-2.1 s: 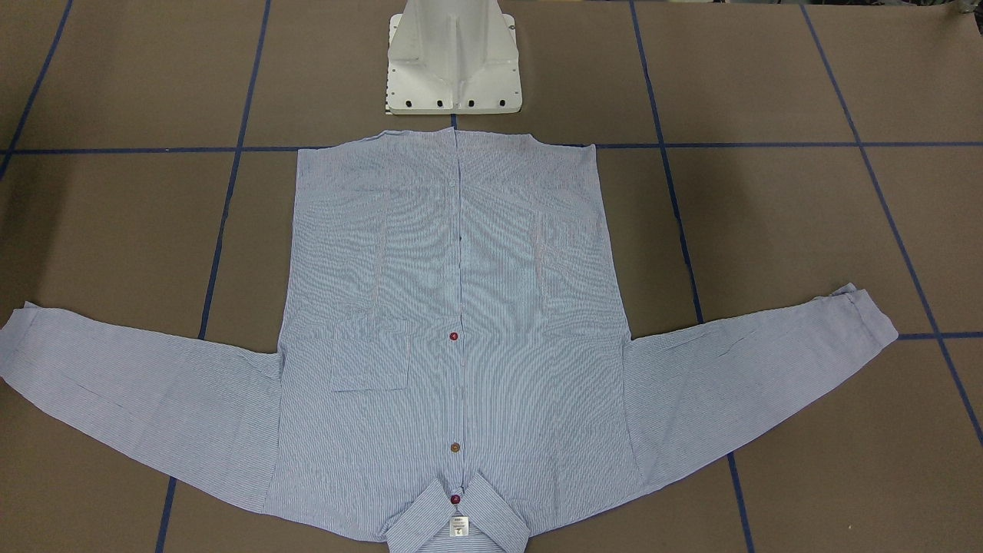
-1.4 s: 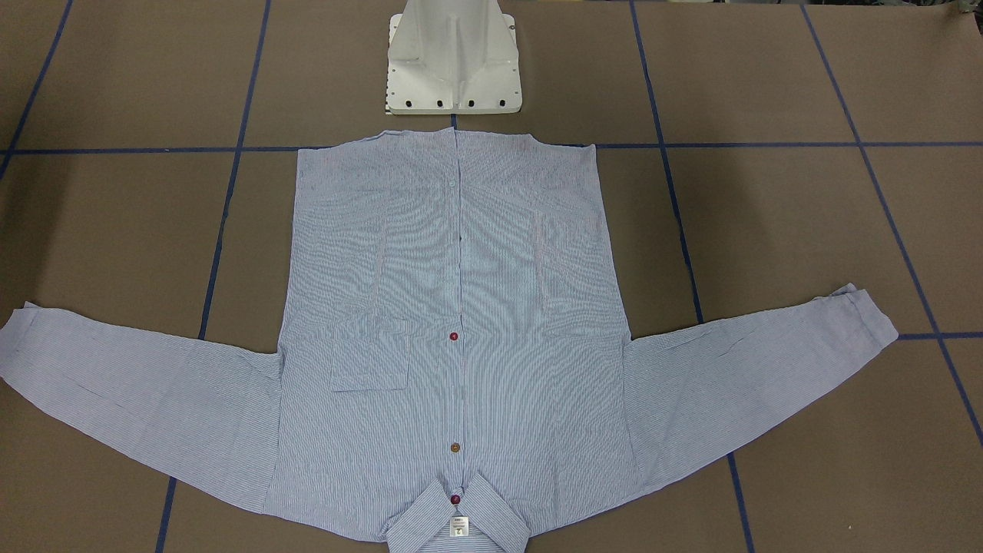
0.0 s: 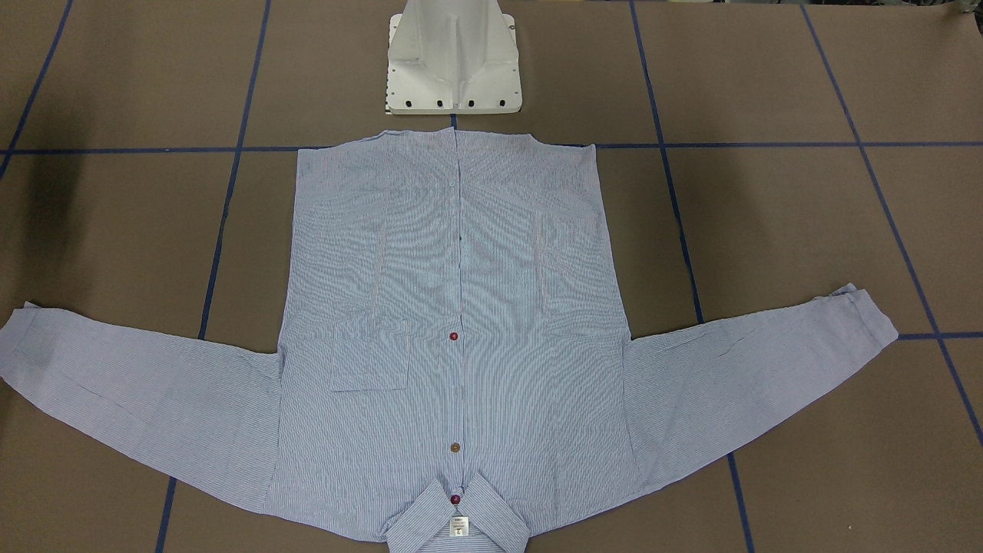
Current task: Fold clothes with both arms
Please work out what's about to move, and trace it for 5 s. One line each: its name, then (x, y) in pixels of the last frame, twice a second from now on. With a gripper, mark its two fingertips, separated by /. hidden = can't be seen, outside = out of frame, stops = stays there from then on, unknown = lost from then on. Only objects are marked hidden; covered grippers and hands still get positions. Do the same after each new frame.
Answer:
robot's right gripper: outside (5, 294)/outside (19, 317)/outside (35, 317)/outside (39, 320)/(1, 304) (43, 327)/(6, 309) (43, 328)/(9, 310) (47, 326)/(19, 312) (42, 322)/(33, 317) (48, 318)/(45, 317) (142, 323)/(138, 323)

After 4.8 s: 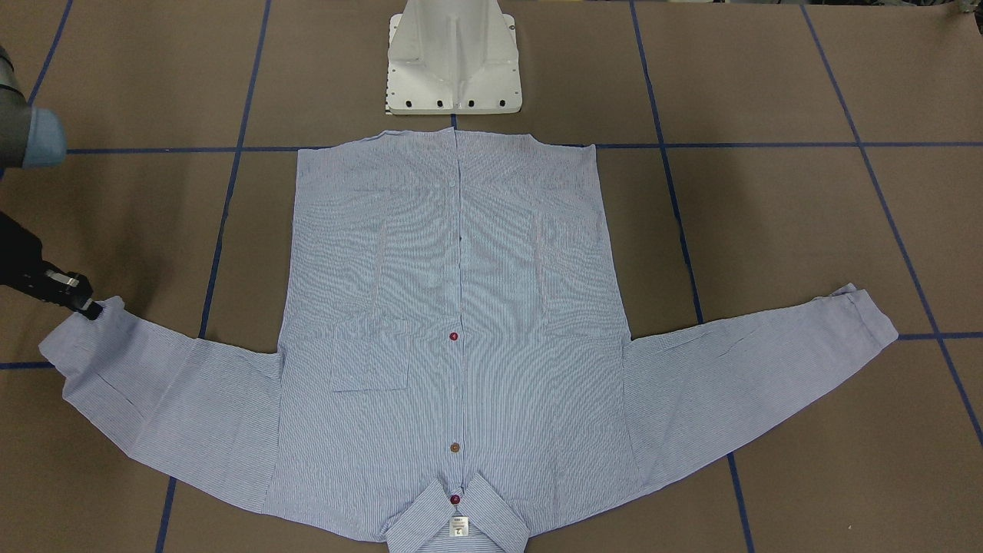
light blue striped shirt: (456, 355) (474, 354) (488, 353) (495, 351) stops
robot's left gripper: outside outside outside outside outside outside outside outside outside/(940, 236) (941, 304)/(888, 292) (908, 309)/(858, 297)
robot's right gripper: (99, 316)/(96, 316) (255, 325)/(251, 325) (387, 327)/(383, 326) (478, 351)/(473, 351) (514, 353)/(509, 353) (523, 354)/(515, 354) (570, 362)/(525, 357) (544, 361)/(481, 346) (414, 323)/(357, 305) (322, 302)/(268, 286) (302, 300)/(249, 283)

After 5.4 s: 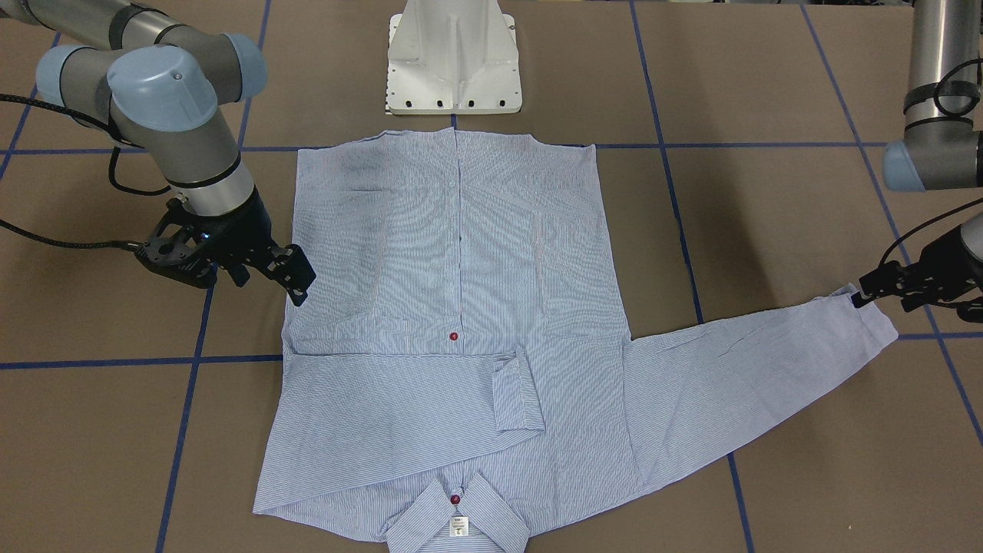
light blue striped shirt: (498, 350) (498, 350) (498, 350) (498, 350) (489, 349) (480, 347) (471, 346) (464, 344) (458, 342) stops
robot's left gripper: (900, 307)/(854, 303) (888, 304)/(846, 304) (879, 305)/(845, 306) (869, 306)/(848, 307) (846, 306)/(845, 306) (779, 319)/(779, 320) (617, 316)/(617, 317) (474, 303)/(473, 304) (397, 296)/(396, 296) (376, 290)/(376, 290) (359, 299)/(347, 301)
robot's right gripper: (301, 302)/(248, 284) (303, 302)/(250, 285) (305, 301)/(252, 285) (310, 299)/(256, 283) (314, 295)/(260, 280) (291, 304)/(234, 290) (219, 321)/(156, 309) (194, 324)/(130, 311) stops

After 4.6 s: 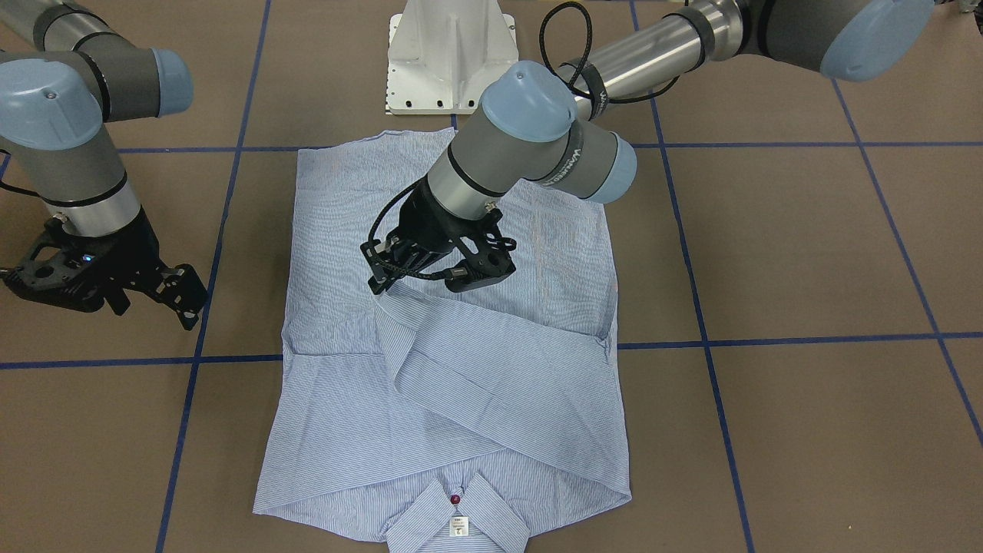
robot's left gripper: (376, 290)/(375, 290) (356, 301)/(339, 304) (370, 292)/(313, 302) (428, 266)/(377, 268) (500, 239)/(454, 232) (545, 239)/(498, 222) (563, 243)/(515, 225) (566, 240)/(518, 221) (568, 240)/(520, 222) (570, 244)/(522, 226) (575, 248)/(528, 233)
robot's right gripper: (191, 326)/(128, 312) (187, 325)/(124, 311) (196, 307)/(136, 293) (293, 248)/(244, 232) (331, 197)/(288, 181) (344, 173)/(305, 157) (334, 161)/(298, 143) (329, 164)/(295, 145) (326, 168)/(294, 148) (323, 167)/(295, 149) (310, 166)/(295, 156)

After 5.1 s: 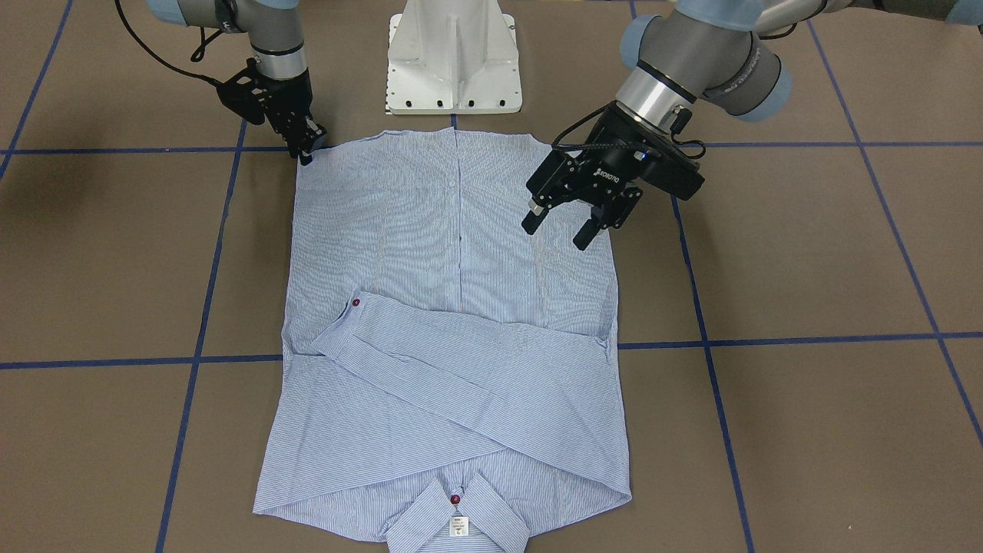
robot's left gripper: (575, 248)/(528, 233) (578, 248)/(530, 233) (628, 217)/(585, 207) (594, 155)/(553, 155) (592, 140)/(553, 144) (599, 146)/(561, 153) (608, 149)/(574, 156) (607, 151)/(578, 158) (601, 154)/(582, 159) stops

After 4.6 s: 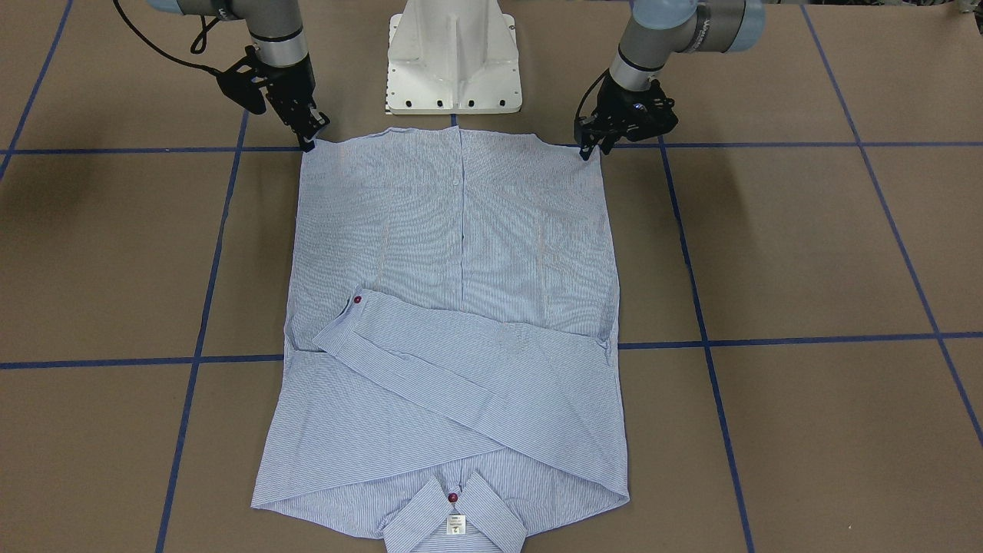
light blue striped shirt: (452, 336) (452, 336) (452, 336) (452, 334) (452, 330) (453, 326) (453, 337) (453, 365) (453, 385) (452, 391) (452, 397)
robot's left gripper: (602, 153)/(583, 158) (605, 151)/(589, 155) (594, 149)/(594, 149) (590, 139)/(590, 139) (591, 116)/(591, 116) (586, 104)/(586, 104) (609, 150)/(608, 150) (632, 219)/(632, 219) (639, 267)/(638, 267) (646, 318)/(646, 318) (643, 388)/(643, 388)
robot's right gripper: (309, 151)/(308, 151) (309, 151)/(308, 151) (309, 151)/(308, 151) (309, 151)/(308, 151) (307, 138)/(306, 137) (312, 130)/(312, 129) (304, 175)/(304, 174) (277, 233)/(276, 233) (257, 293)/(256, 292) (252, 358)/(252, 357) (247, 399)/(246, 398)

